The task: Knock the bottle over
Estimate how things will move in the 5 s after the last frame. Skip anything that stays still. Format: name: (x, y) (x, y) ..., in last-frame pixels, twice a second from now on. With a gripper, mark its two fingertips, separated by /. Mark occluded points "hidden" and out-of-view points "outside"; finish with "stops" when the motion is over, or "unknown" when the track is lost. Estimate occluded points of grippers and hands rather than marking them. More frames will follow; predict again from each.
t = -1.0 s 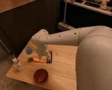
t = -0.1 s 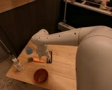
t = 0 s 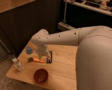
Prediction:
robot's right gripper: (39, 59)/(50, 58) (39, 59)/(50, 58) (39, 59)/(50, 58) (39, 59)/(50, 58) (39, 59)/(50, 58) (39, 59)/(50, 58) (38, 58)/(49, 57) (42, 57)/(46, 57) (43, 57)/(43, 57) (41, 56)/(42, 56) (38, 57)/(39, 57)

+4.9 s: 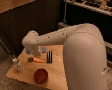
clear plastic bottle: (19, 65) (19, 65) (19, 65) (19, 65) (19, 65) (18, 65) (18, 66) (13, 69) (7, 75) hidden (0, 82)
robot's right gripper: (38, 57)/(39, 56) (36, 57)/(37, 57) (34, 59)/(35, 58) (28, 60)/(29, 60) (23, 61)/(23, 61) (20, 63)/(20, 62) (20, 62)/(21, 61) (15, 63)/(16, 62) (13, 62)/(14, 61) (19, 60)/(20, 59) (18, 59)/(26, 56)

